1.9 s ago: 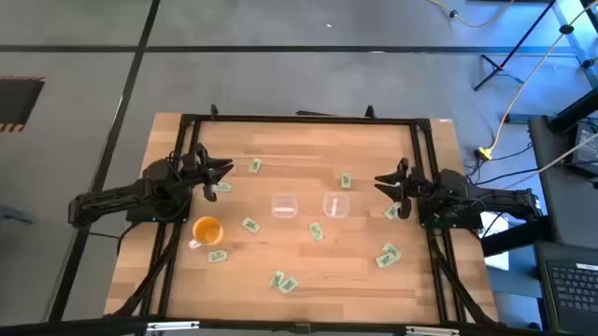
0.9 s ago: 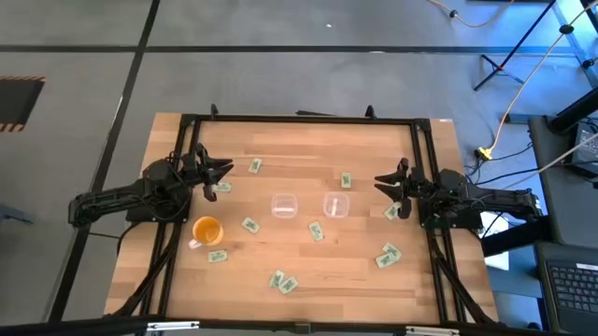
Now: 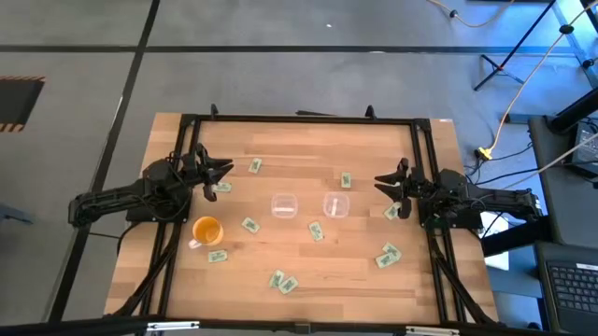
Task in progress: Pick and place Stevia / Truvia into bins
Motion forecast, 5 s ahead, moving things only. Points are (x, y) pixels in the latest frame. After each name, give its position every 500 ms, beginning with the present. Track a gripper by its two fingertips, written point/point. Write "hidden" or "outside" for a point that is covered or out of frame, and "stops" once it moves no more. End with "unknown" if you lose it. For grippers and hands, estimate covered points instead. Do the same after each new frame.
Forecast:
robot's right gripper: (375, 186)/(375, 179) (375, 186)/(375, 179) (375, 186)/(375, 179) (375, 186)/(375, 179) (375, 185)/(376, 178) (378, 181)/(378, 174) (379, 181)/(379, 174) (372, 180)/(374, 173) (364, 178)/(366, 171) (355, 185)/(355, 179) (349, 188)/(348, 181)

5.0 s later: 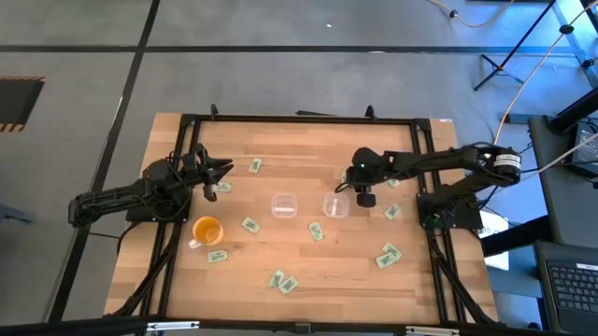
green sweetener packet: (346, 180) hidden hidden (342, 175) (338, 193) hidden hidden hidden hidden hidden hidden
robot's right gripper: (349, 188)/(348, 181) (347, 187)/(347, 182) (348, 182)/(348, 181) (345, 177)/(345, 177) (340, 203)/(340, 202) (338, 209)/(338, 209) (338, 206)/(337, 200) (322, 218)/(319, 210) (315, 231)/(312, 223) stops

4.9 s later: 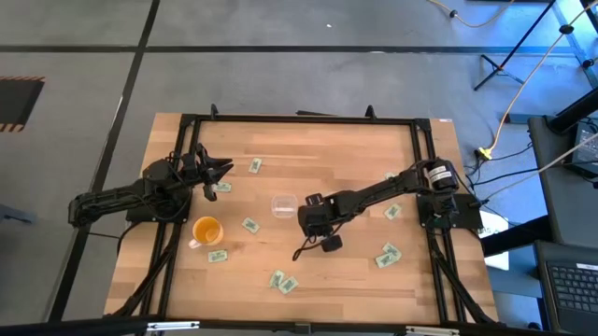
green sweetener packet: hidden hidden hidden (316, 231) hidden hidden hidden hidden hidden (337, 206) (337, 206)
robot's right gripper: (315, 229)/(314, 226) (315, 228)/(314, 226) (315, 229)/(313, 222) (316, 228)/(315, 220) (315, 225)/(314, 222) (314, 224)/(314, 223) (319, 216)/(319, 215) (330, 199)/(330, 199) (338, 195)/(338, 194) (335, 197)/(335, 191) (337, 190)/(337, 184)

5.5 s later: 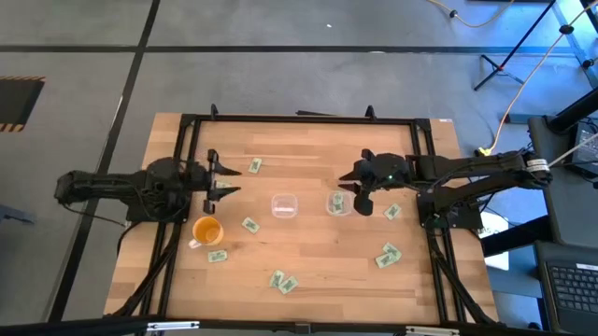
robot's left gripper: (244, 176)/(243, 189) (264, 202)/(261, 213) (264, 221)/(260, 232) (257, 224)/(254, 233) (254, 228)/(252, 234) (254, 230)/(253, 233) (263, 225)/(263, 225) (288, 209)/(288, 209) (289, 207)/(289, 207) (291, 198)/(290, 201) (295, 196)/(294, 202)
robot's right gripper: (339, 186)/(340, 180) (338, 180)/(339, 174) (338, 181)/(339, 174) (338, 181)/(339, 174) (338, 181)/(339, 174) (338, 181)/(339, 175) (338, 181)/(339, 175) (338, 181)/(339, 174) (341, 183)/(341, 176) (354, 188)/(356, 183) (376, 193)/(379, 189)

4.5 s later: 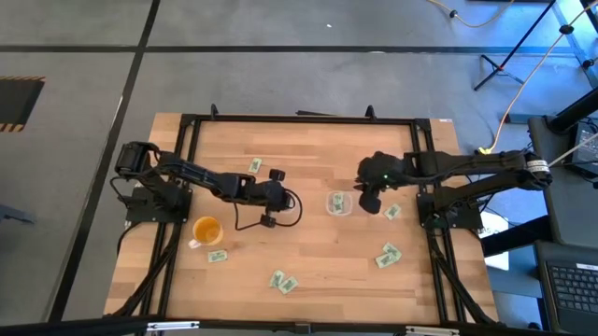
robot's left gripper: (291, 198)/(290, 201) (295, 196)/(294, 202) (289, 177)/(289, 184) (288, 176)/(287, 183) (288, 176)/(287, 183) (287, 176)/(287, 184) (285, 171)/(285, 179) (276, 169)/(277, 176) stops
robot's right gripper: (354, 188)/(356, 183) (376, 193)/(379, 189) (381, 208)/(385, 205) (383, 217)/(386, 214) (387, 218)/(390, 214) (388, 217)/(389, 216) (379, 210)/(379, 210) (336, 203)/(336, 203) (339, 208)/(340, 208) stops

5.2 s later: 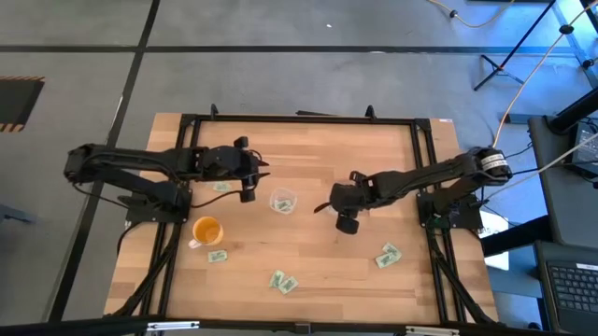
robot's left gripper: (268, 165)/(269, 172) (264, 171)/(264, 178) (255, 170)/(255, 177) stops
robot's right gripper: (340, 209)/(342, 202) (369, 235)/(373, 228) (385, 234)/(390, 229) (383, 246)/(388, 242) (387, 248)/(391, 245) (390, 249)/(392, 246) (387, 241)/(387, 241) (343, 207)/(343, 207) (338, 202)/(339, 202) (337, 205)/(339, 202) (352, 223)/(355, 216)

